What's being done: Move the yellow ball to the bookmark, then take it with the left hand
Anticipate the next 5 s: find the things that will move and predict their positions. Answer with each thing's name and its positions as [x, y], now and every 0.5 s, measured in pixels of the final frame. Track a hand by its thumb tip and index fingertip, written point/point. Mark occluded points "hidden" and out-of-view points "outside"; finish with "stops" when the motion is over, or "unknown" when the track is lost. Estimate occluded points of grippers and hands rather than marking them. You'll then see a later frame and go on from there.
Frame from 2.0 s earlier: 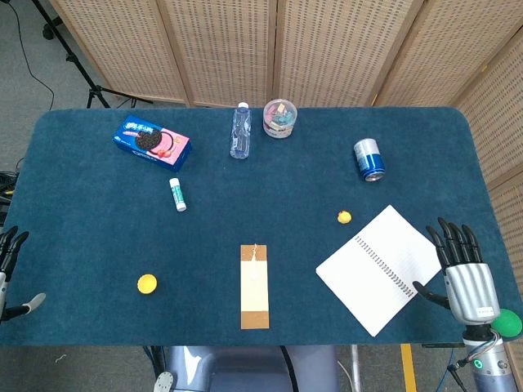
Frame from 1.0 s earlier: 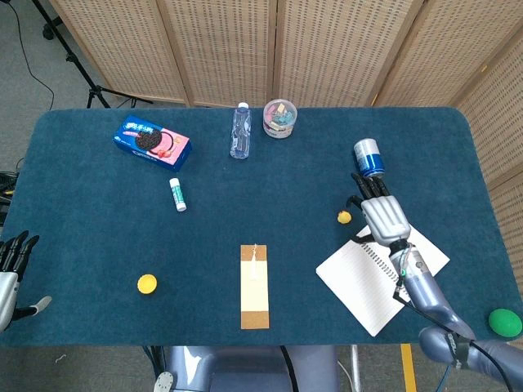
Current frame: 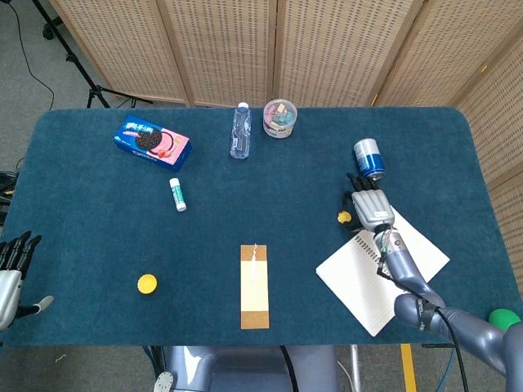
small yellow ball: [344, 217] [344, 217] [337, 220] [294, 233] [243, 256] [232, 267] stops
left robot hand: [53, 297]/[41, 237] [53, 297]/[42, 237] [54, 298]/[43, 238] [56, 301]/[47, 240] [56, 303]/[47, 241] [57, 303]/[50, 242] [58, 304]/[50, 243] [57, 304]/[49, 243] [57, 305]/[50, 243] [63, 295]/[59, 232] [140, 288]/[168, 230]
right robot hand: [345, 225]/[344, 204] [342, 225]/[342, 208] [335, 227]/[335, 211] [293, 241]/[290, 224] [243, 263]/[237, 248] [232, 274]/[226, 259] [236, 276]/[231, 260] [239, 276]/[230, 257] [253, 276]/[233, 238] [355, 233]/[350, 175] [443, 273]/[467, 220]

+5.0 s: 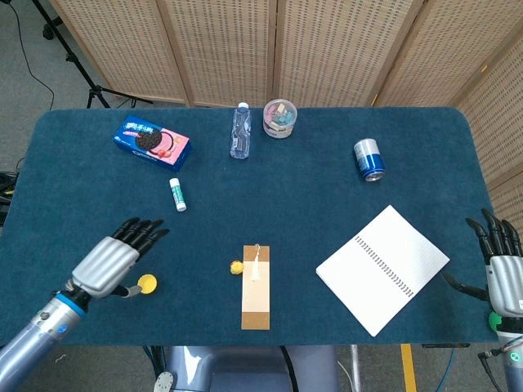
small yellow ball: [236, 267] [236, 267] [236, 267] [236, 267] [236, 267] [236, 267] [219, 256] [170, 258] [136, 281] [141, 285] [146, 283]
left robot hand: [140, 288]/[168, 230] [214, 283]/[234, 252] [231, 280]/[247, 255] [229, 277]/[243, 254] [231, 276]/[243, 257] [232, 274]/[242, 257] [215, 263]/[224, 247] [165, 267]/[173, 250] [130, 289]/[139, 273] [135, 293]/[144, 277] [141, 291]/[152, 273]
right robot hand: [443, 273]/[467, 220] [439, 277]/[459, 222] [441, 278]/[461, 221] [440, 277]/[460, 221] [440, 277]/[460, 221] [439, 276]/[459, 221] [436, 278]/[456, 223] [431, 280]/[449, 225] stops

